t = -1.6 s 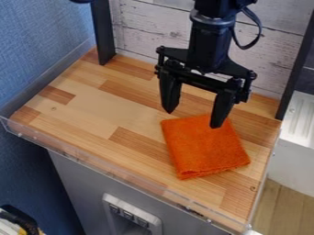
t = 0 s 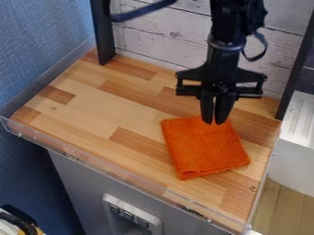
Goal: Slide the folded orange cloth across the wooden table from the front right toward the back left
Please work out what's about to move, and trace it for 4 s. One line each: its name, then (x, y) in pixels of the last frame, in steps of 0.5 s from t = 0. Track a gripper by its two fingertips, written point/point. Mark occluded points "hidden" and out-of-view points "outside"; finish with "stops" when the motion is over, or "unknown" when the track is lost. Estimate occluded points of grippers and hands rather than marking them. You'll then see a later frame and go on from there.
folded orange cloth: (204, 145) (203, 144) (198, 137) (193, 130) (181, 118) (168, 104) (152, 97) (133, 99) (127, 96)
black robot gripper: (208, 124)/(219, 124) (207, 140)/(214, 140) (198, 139)/(205, 140) (189, 139)/(196, 139) (175, 127)/(181, 128) (160, 112)/(165, 113) (141, 102)/(149, 105) (116, 100)/(132, 104) (96, 77)/(121, 84)

